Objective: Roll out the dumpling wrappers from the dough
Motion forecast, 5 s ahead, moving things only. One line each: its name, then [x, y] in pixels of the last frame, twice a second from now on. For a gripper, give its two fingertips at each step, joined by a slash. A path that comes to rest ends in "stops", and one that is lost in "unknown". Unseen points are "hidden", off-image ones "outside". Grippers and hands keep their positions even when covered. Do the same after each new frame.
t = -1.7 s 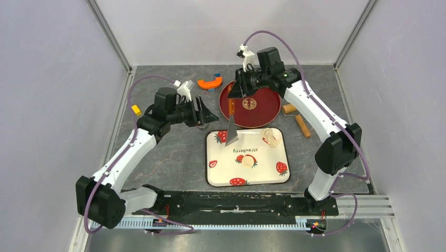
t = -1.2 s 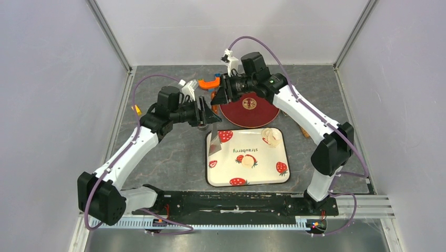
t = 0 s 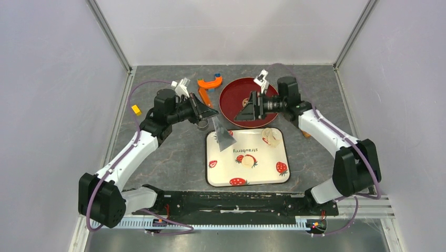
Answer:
metal scraper with orange handle: [215, 118] [218, 116] [219, 116] [228, 109] [239, 118] [246, 130] [238, 140] [232, 146] stops
robot's left gripper: [217, 112]/[217, 112] [221, 108]/[221, 108] [222, 108]/[222, 108] [210, 113]/[218, 109] [196, 120]/[208, 124] [204, 122]/[210, 137] [213, 127]/[213, 143] [220, 131]/[217, 145] [218, 132]/[215, 143] [218, 134]/[215, 143] [217, 137]/[216, 141]
robot's right gripper: [235, 119]/[241, 118] [217, 118]/[216, 119] [215, 121]/[215, 121] [221, 111]/[221, 111] [245, 128]/[246, 128] [244, 134]/[244, 134] [234, 146]/[235, 146] [229, 149]/[229, 149] stops

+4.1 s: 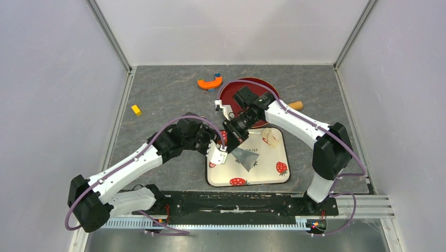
metal scraper with orange handle: [231, 147] [230, 146] [229, 146] [227, 148] [225, 149] [224, 149] [222, 148] [220, 143] [220, 141] [218, 144] [214, 152]
robot's left gripper: [218, 132]/[214, 143] [218, 135]/[216, 142] [217, 137]/[215, 142] [212, 143]/[212, 148] [208, 152]/[209, 158] [210, 153]/[211, 158] [208, 152]/[210, 157] [210, 144]/[213, 149] [210, 143]/[213, 148] [208, 146]/[210, 151] [203, 154]/[204, 159]
robot's right gripper: [227, 151]/[227, 151] [227, 152]/[228, 152] [226, 152]/[228, 150] [232, 133]/[243, 127] [242, 134]/[254, 130] [241, 132]/[253, 128] [241, 129]/[254, 124] [244, 139]/[256, 135] [249, 135]/[263, 131] [273, 147]/[289, 148] [280, 157]/[290, 157]

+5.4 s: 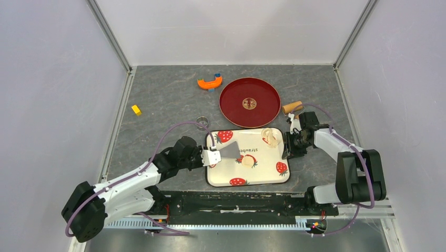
metal scraper with orange handle: [214, 155] [217, 155] [217, 157] [218, 156] [218, 156] [219, 155] [219, 155] [220, 154] [221, 153] [223, 154] [226, 154]

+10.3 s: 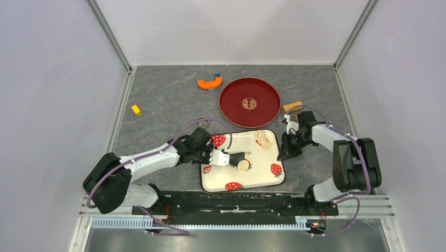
metal scraper with orange handle: [223, 157] [225, 158] [228, 147] [230, 133] [233, 118] [233, 105] [233, 105] [233, 109] stops
round dough wrapper: [243, 166] [244, 167] [248, 152] [253, 132] [258, 112] [254, 93] [251, 93] [250, 98] [250, 101] stops
robot's left gripper: [206, 154]/[205, 159] [207, 155]/[206, 160] [212, 153]/[211, 158] [215, 146]/[216, 151] [220, 126]/[223, 130] [222, 113]/[226, 116] [224, 114]/[227, 117] [222, 118]/[225, 121] stops
robot's right gripper: [278, 159]/[279, 159] [278, 159]/[279, 159] [278, 159]/[279, 159] [275, 151]/[283, 151] [274, 125]/[284, 125] [268, 101]/[268, 101] [244, 95]/[244, 95] [243, 99]/[243, 99] [246, 101]/[247, 101] stops

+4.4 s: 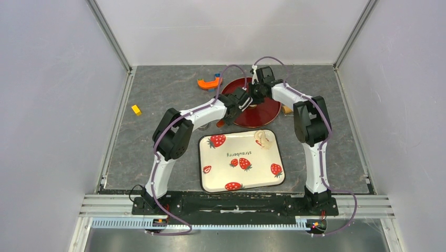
metal scraper with orange handle: [236, 111] [233, 110] [231, 109] [222, 109] [203, 111] [188, 120] [183, 131] [182, 137] [184, 139] [186, 141] [187, 142]
robot's left gripper: [224, 119]/[227, 122] [223, 118]/[226, 121] [218, 117]/[221, 121] [213, 114]/[216, 117] [203, 121]/[208, 122] [184, 131]/[188, 130] [179, 144]/[183, 142] [179, 146]/[183, 144] [174, 148]/[188, 140] [175, 137]/[186, 128] [168, 128]/[184, 128]
robot's right gripper: [247, 104]/[247, 104] [247, 103]/[247, 103] [247, 104]/[247, 104] [241, 105]/[245, 105] [243, 103]/[256, 101] [256, 123]/[273, 120] [260, 126]/[277, 123] [260, 126]/[277, 123] [260, 126]/[277, 123] [260, 126]/[278, 122] [270, 128]/[288, 124]

